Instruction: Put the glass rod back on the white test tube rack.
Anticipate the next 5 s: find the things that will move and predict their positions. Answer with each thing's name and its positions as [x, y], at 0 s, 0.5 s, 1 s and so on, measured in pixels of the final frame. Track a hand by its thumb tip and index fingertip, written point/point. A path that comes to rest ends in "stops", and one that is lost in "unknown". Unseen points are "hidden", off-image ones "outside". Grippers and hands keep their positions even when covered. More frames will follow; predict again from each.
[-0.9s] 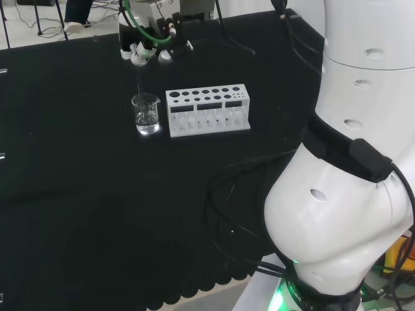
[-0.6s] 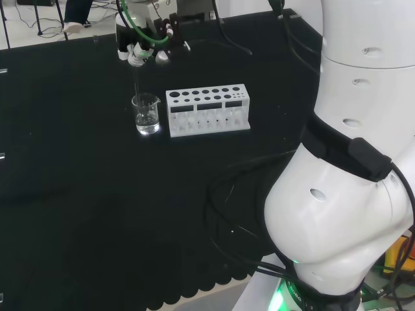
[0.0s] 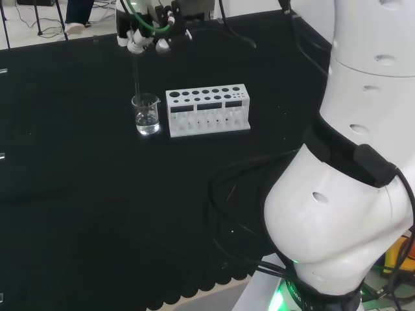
clear glass rod: [137, 76] [152, 62] [179, 49] [209, 43] [226, 43] [228, 48] [228, 53] [229, 58] [227, 69] [229, 74] [229, 78]
five-fingered robot hand: [134, 49]/[132, 42] [150, 34]/[148, 27] [180, 22]/[178, 14] [210, 18]/[209, 10] [228, 19]/[227, 11] [230, 24]/[229, 16] [230, 29]/[230, 21] [231, 34]/[231, 26] [229, 44]/[229, 36] [231, 49]/[231, 42] [232, 55]/[232, 48]

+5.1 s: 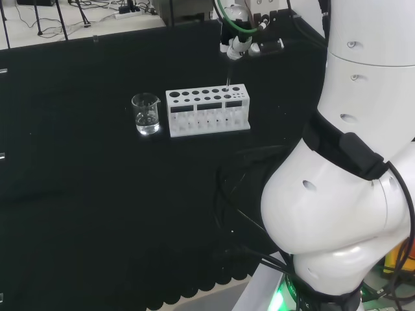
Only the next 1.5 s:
five-fingered robot hand: [232, 56]/[232, 49] [229, 60]/[228, 51] [231, 61]/[223, 42] [235, 52]/[227, 32]

